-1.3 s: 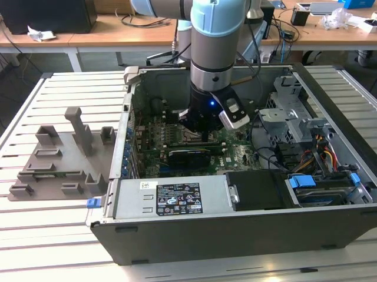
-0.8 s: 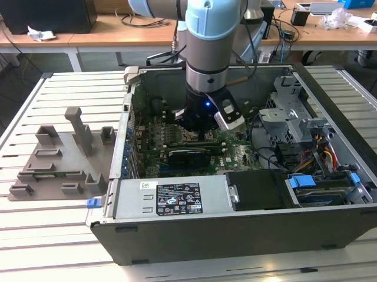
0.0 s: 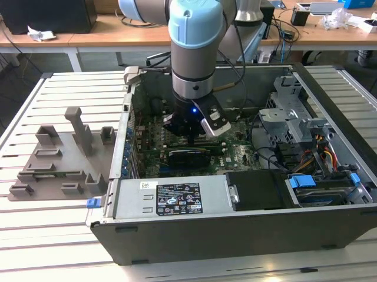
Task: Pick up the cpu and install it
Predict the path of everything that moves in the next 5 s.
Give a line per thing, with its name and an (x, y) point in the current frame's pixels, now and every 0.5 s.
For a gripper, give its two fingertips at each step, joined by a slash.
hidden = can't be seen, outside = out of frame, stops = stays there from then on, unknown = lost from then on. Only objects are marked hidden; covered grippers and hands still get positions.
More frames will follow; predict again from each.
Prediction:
gripper: (191, 145)/(191, 145) (188, 144)/(188, 144) (185, 145)/(185, 145) (182, 145)/(182, 145) (180, 143)/(180, 143) (180, 143)/(180, 143) (181, 142)/(180, 142) (190, 139)/(190, 139) (198, 136)/(197, 136) (200, 135)/(200, 135) (200, 132)/(200, 132)

